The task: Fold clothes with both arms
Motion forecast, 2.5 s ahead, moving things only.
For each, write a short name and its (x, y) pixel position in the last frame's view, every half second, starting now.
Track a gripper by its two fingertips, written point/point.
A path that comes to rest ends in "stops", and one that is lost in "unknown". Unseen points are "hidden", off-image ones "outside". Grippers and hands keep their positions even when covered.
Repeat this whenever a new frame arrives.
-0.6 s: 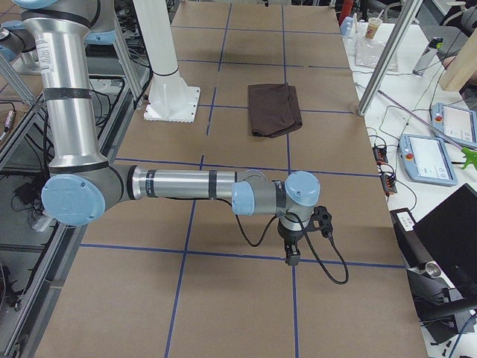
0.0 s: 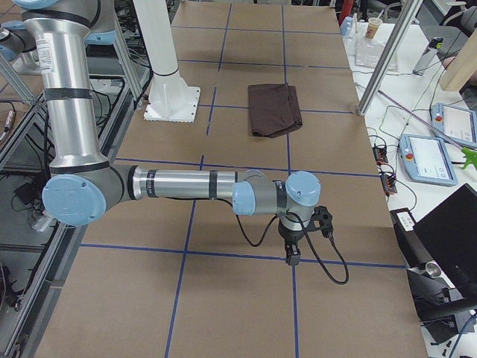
robot's left gripper: outside/(256, 4) outside/(264, 4) (277, 0)/(274, 6) outside/(275, 4) stops
robot's right gripper: (284, 235)/(289, 261) (283, 234)/(288, 260) (276, 231)/(280, 257) (272, 226)/(276, 252) (273, 224)/(277, 250) (274, 223)/(278, 248)

